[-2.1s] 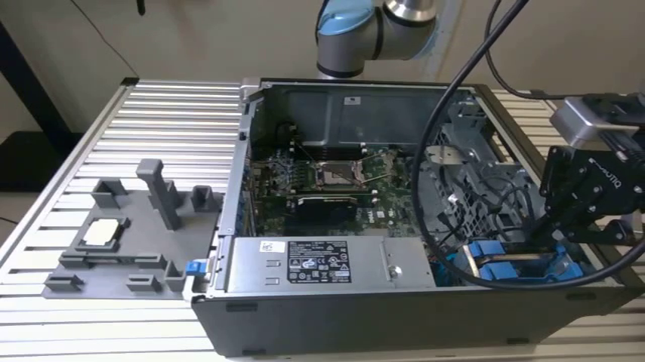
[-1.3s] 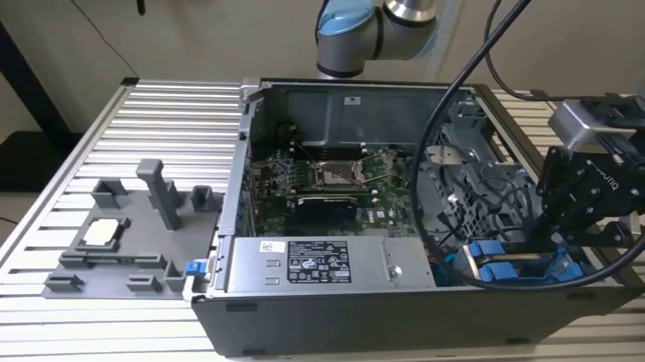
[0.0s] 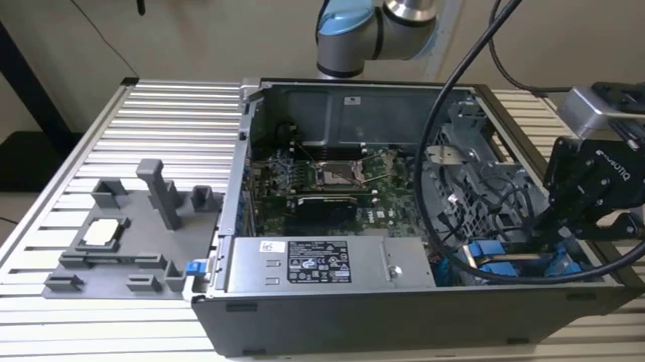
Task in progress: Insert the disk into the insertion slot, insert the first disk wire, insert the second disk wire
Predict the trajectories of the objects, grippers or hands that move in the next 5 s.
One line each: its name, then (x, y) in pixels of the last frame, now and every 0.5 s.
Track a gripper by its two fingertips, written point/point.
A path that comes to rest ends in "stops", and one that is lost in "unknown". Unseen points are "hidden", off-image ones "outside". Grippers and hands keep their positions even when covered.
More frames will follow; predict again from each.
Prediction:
gripper: (541, 226)/(548, 238) (546, 220)/(554, 232) (551, 215)/(559, 227) (548, 208)/(556, 220) (547, 204)/(555, 215) (544, 203)/(551, 215) (537, 203)/(544, 214) (530, 202)/(538, 213) (522, 200)/(529, 212) (518, 200)/(525, 212) (516, 201)/(523, 212)

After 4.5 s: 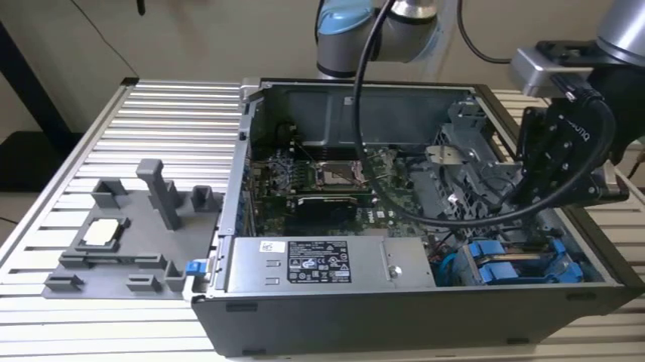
gripper: (518, 200)/(525, 212) (516, 201)/(523, 212) (510, 201)/(517, 212) (506, 201)/(513, 212) (500, 197)/(508, 209) (494, 196)/(501, 207) (490, 198)/(497, 210) (486, 200)/(493, 211) stops

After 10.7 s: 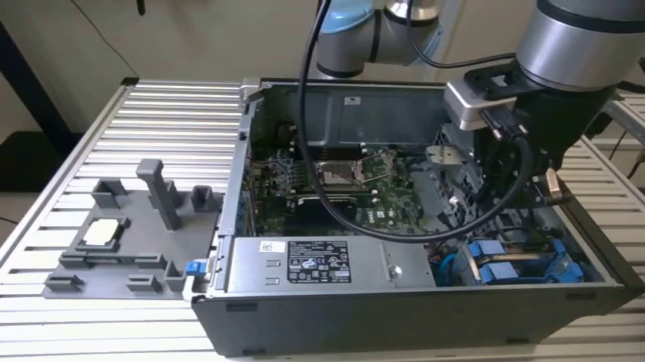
black disk cable: (468, 188) (469, 190) (470, 191) (471, 193) (475, 197) (479, 201) (483, 203) (484, 204) stops
gripper: (484, 199)/(491, 210) (484, 198)/(488, 205) (485, 201)/(488, 205) (487, 204)/(489, 208) (493, 213)/(495, 217) (500, 219)/(502, 223) (507, 222)/(510, 227) (513, 223)/(516, 228) (515, 224)/(518, 228) stops

